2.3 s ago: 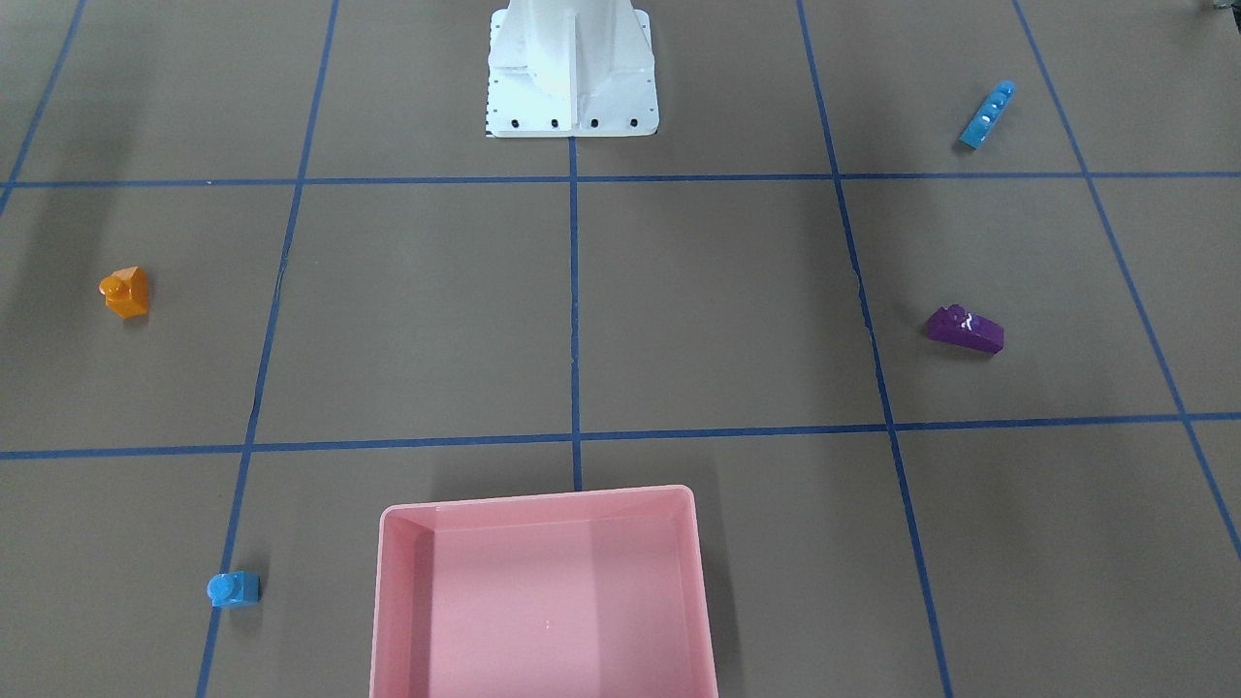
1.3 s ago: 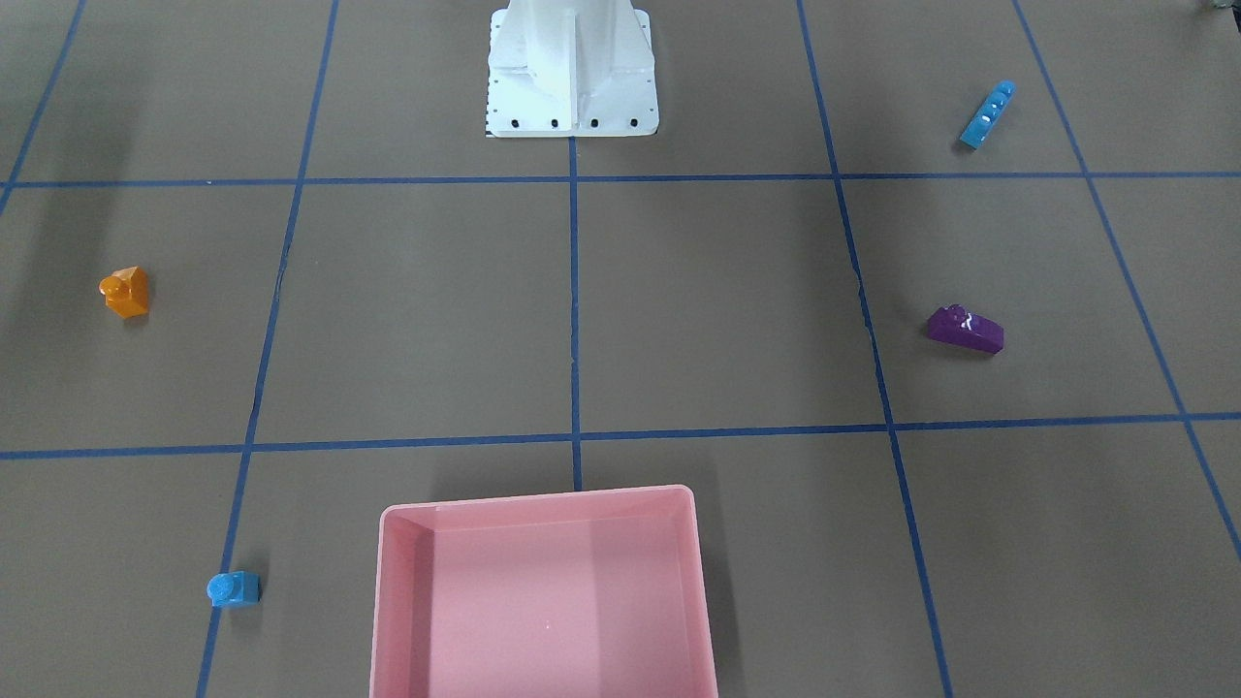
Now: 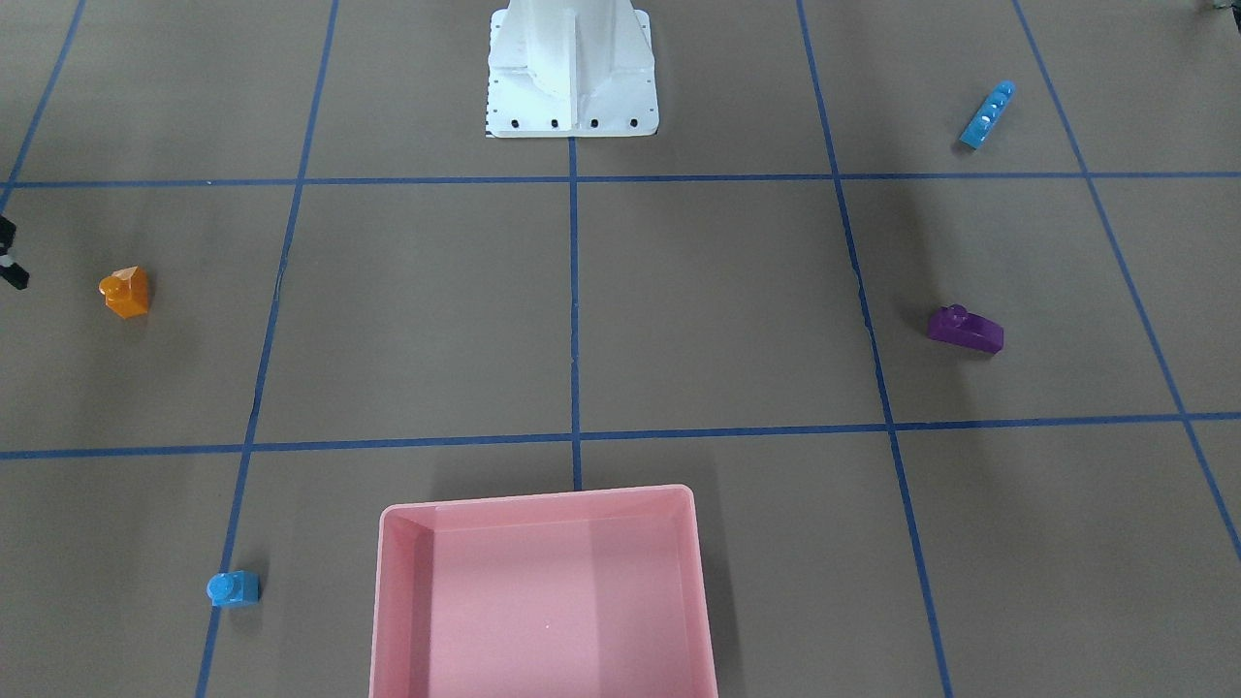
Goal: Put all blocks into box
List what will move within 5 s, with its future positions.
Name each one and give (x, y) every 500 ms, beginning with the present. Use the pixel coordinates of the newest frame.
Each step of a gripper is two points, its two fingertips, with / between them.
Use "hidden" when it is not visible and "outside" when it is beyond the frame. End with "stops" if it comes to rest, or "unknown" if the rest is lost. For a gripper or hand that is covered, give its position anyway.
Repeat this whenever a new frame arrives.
orange block: (126, 293) (126, 293) (126, 293) (126, 293) (126, 294) (126, 295) (160, 325) (255, 409) (349, 493) (420, 566) (455, 604)
robot's right gripper: (17, 287)/outside (99, 276)/(19, 289) (150, 280)/(74, 286) (167, 284)/(97, 294) (153, 292)/(92, 300) (147, 297)/(94, 305) (154, 299)/(126, 304) (220, 353)/(189, 359) (361, 473)/(327, 475) (451, 583)/(416, 583) (472, 626)/(437, 624)

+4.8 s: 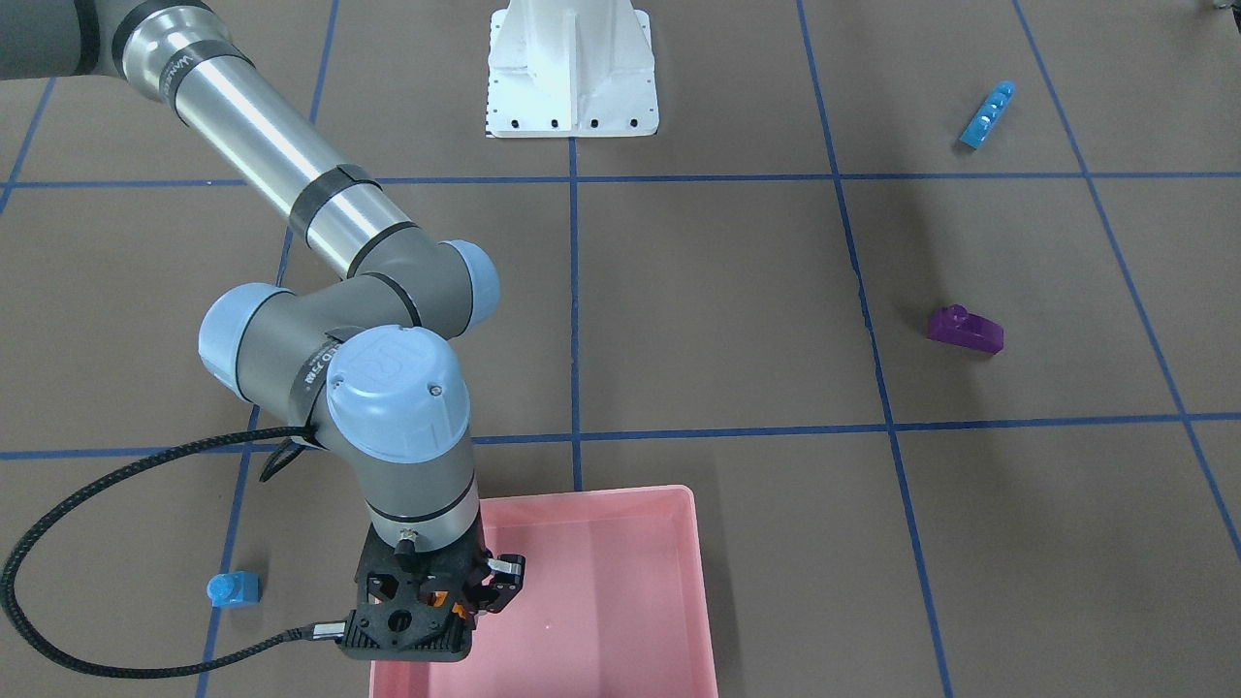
orange block: (450, 603) (462, 606) (473, 609) stops
purple block: (966, 330) (966, 330) (966, 330) (966, 330) (966, 330) (966, 330) (964, 332) (962, 335) (940, 345) (907, 358) (860, 382)
robot's left gripper: outside outside outside/(1221, 288) (1161, 342)/(1097, 291) (1061, 342)/(1015, 290) (1014, 339)/(977, 287) (997, 355)/(962, 304) (983, 353)/(959, 317) (966, 339)/(951, 320) (937, 328)/(916, 314) (871, 381)/(848, 374)
robot's right gripper: (469, 621)/(435, 620) (502, 623)/(426, 617) (526, 561)/(429, 555) (391, 444)/(287, 449) (222, 336)/(112, 351) (161, 309)/(49, 326) (148, 302)/(35, 319) stops

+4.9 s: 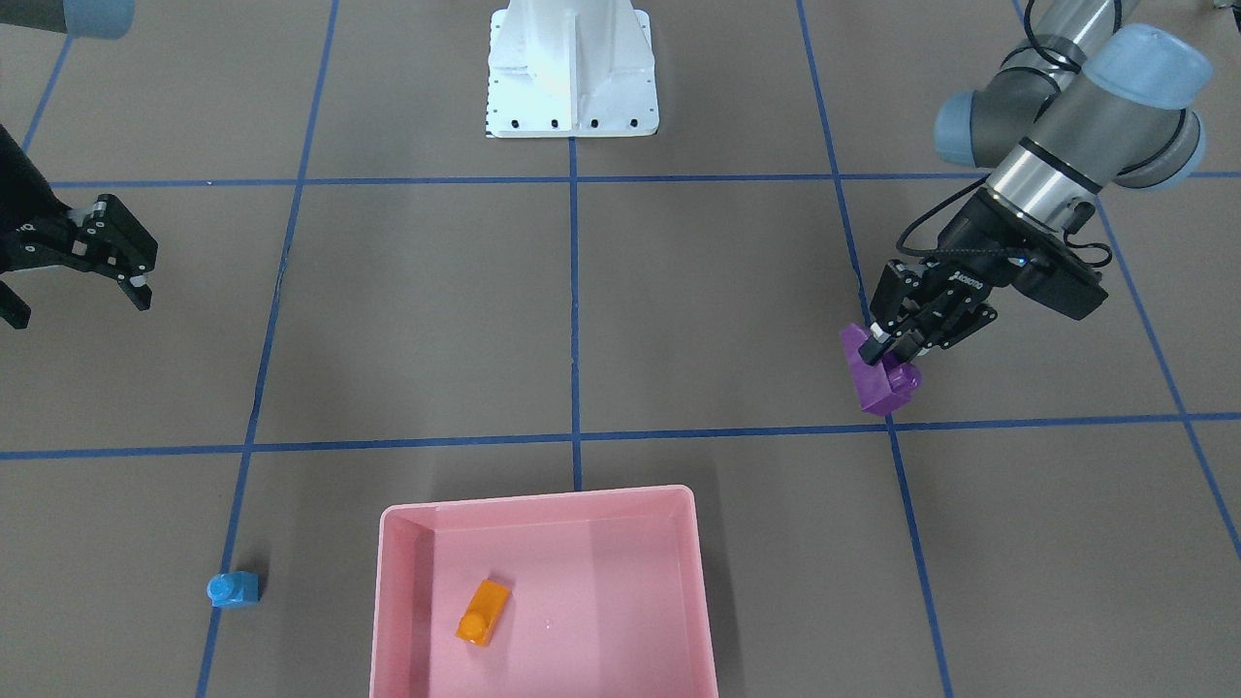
purple block: (878, 370) (744, 457) (613, 541) (629, 555) (644, 569) (652, 577) stops
small blue block: (233, 588) (233, 588) (233, 588) (233, 588) (233, 588) (233, 588) (233, 588) (232, 588) (231, 589) (231, 589) (229, 616)
robot's left gripper: (885, 370)/(863, 363) (726, 467)/(699, 468) (622, 525)/(594, 531) (619, 543)/(590, 550) (655, 561)/(627, 570) (668, 534)/(598, 549) (732, 485)/(653, 481) (748, 471)/(670, 465) (746, 470)/(668, 463) (744, 469)/(666, 463) (756, 462)/(678, 452)
robot's right gripper: (144, 305)/(31, 322) (139, 328)/(28, 344) (140, 392)/(34, 411) (149, 438)/(44, 458) (151, 444)/(47, 465) (160, 474)/(57, 495) (212, 537)/(116, 557) (272, 581)/(184, 597) (276, 586)/(191, 600) (253, 593)/(213, 600) (250, 620)/(216, 624)

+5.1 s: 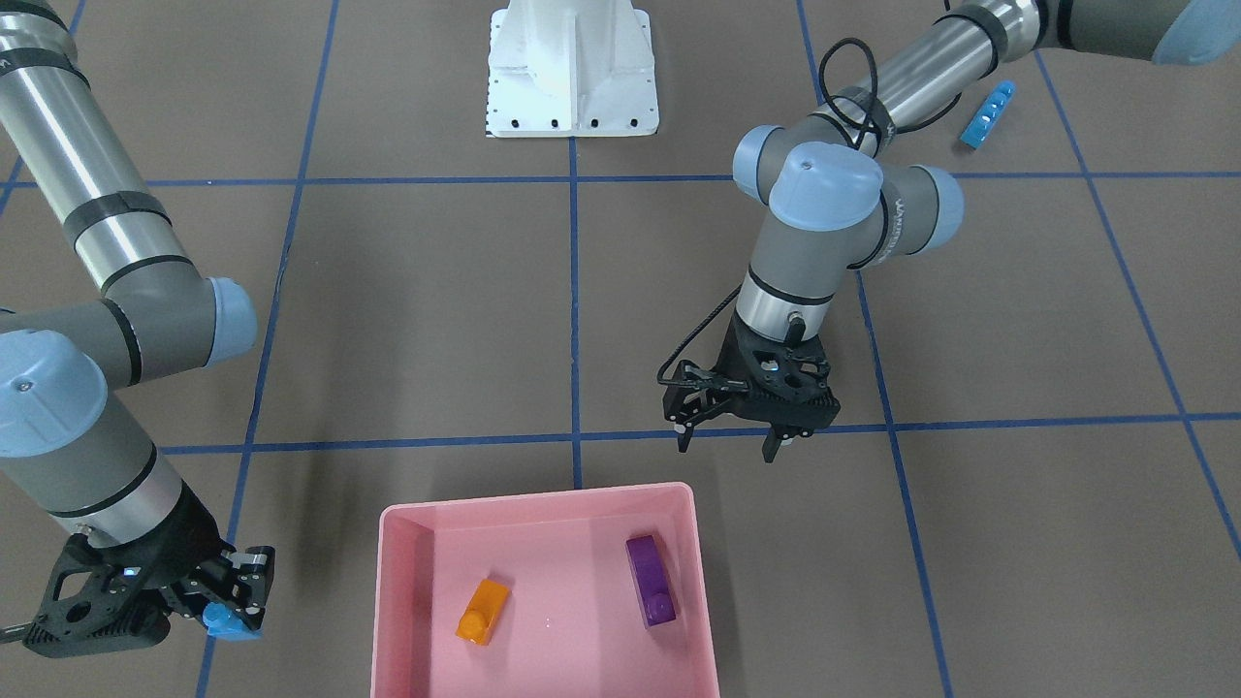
small blue block: (229, 620) (295, 602) (361, 583) (428, 564) stops
robot's left gripper: (767, 457)/(688, 446) (890, 414)/(809, 392) (907, 404)/(826, 381) (906, 403)/(826, 380) (952, 357)/(873, 337) (994, 278)/(920, 259) (997, 218)/(931, 199) (1016, 159)/(958, 139) (1040, 136)/(983, 117) (981, 127)/(930, 108) (975, 122)/(932, 104)
robot's right gripper: (257, 624)/(223, 627) (367, 631)/(333, 629) (450, 609)/(408, 604) (453, 562)/(359, 553) (368, 510)/(267, 509) (232, 433)/(128, 440) (126, 381)/(20, 391) (62, 338)/outside (48, 322)/outside stops

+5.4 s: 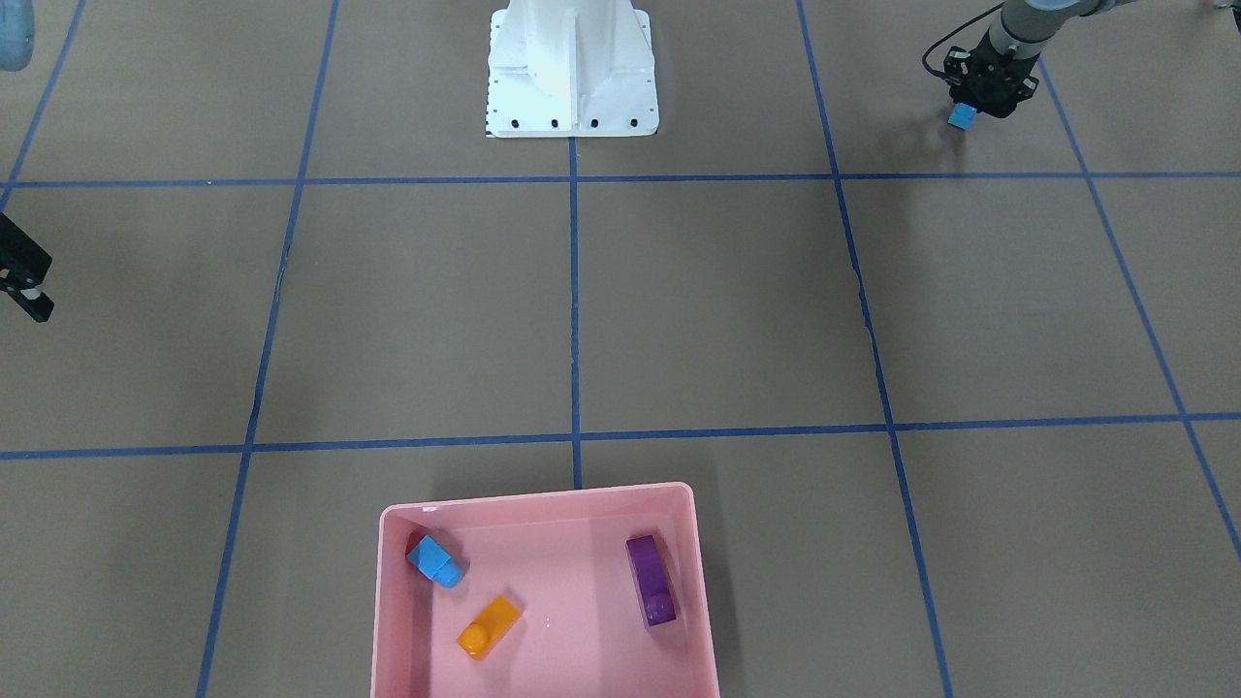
purple block: (652, 580) (652, 580) (652, 580) (652, 580) (652, 580) (652, 580) (652, 580) (652, 580) (652, 572) (653, 564) (650, 554)
long blue block: (969, 107) (935, 116) (902, 139) (861, 196) (776, 272) (725, 364) (685, 461) (646, 558) (628, 550) (611, 537) (579, 567)
robot's left gripper: (977, 111)/(957, 103) (955, 109)/(935, 101) (911, 155)/(889, 146) (882, 204)/(858, 193) (803, 275)/(777, 263) (705, 388)/(675, 380) (669, 518)/(636, 518) (657, 568)/(623, 573) (656, 566)/(624, 572) (623, 547)/(590, 552) (619, 530)/(563, 538)

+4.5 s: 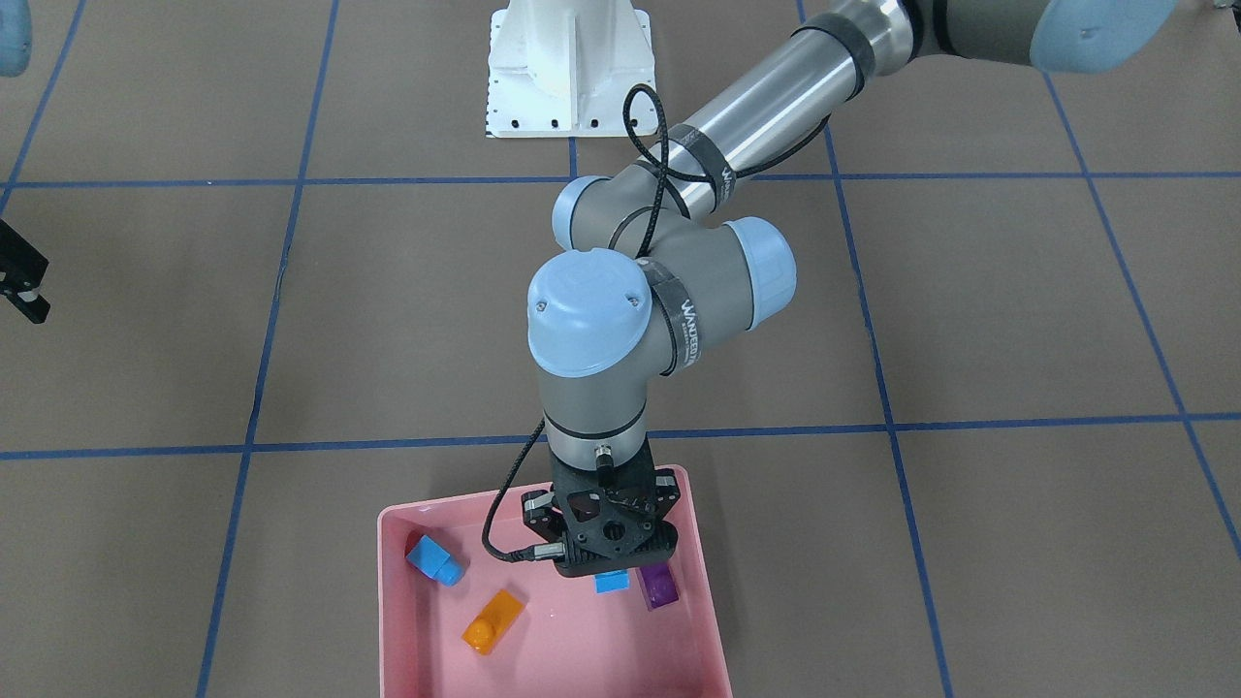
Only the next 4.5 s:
long blue block: (611, 537) (578, 568) stops
robot's left gripper: (622, 547)/(590, 552) (620, 530)/(562, 538) (629, 521)/(541, 526) (683, 472)/(596, 460) (862, 404)/(773, 376) (1006, 363)/(919, 326) (1029, 349)/(943, 311) (1025, 349)/(939, 310) (1021, 342)/(934, 302) (1016, 340)/(929, 299)
robot's right gripper: (40, 318)/outside (40, 318)/outside (33, 313)/outside outside outside outside outside outside outside outside

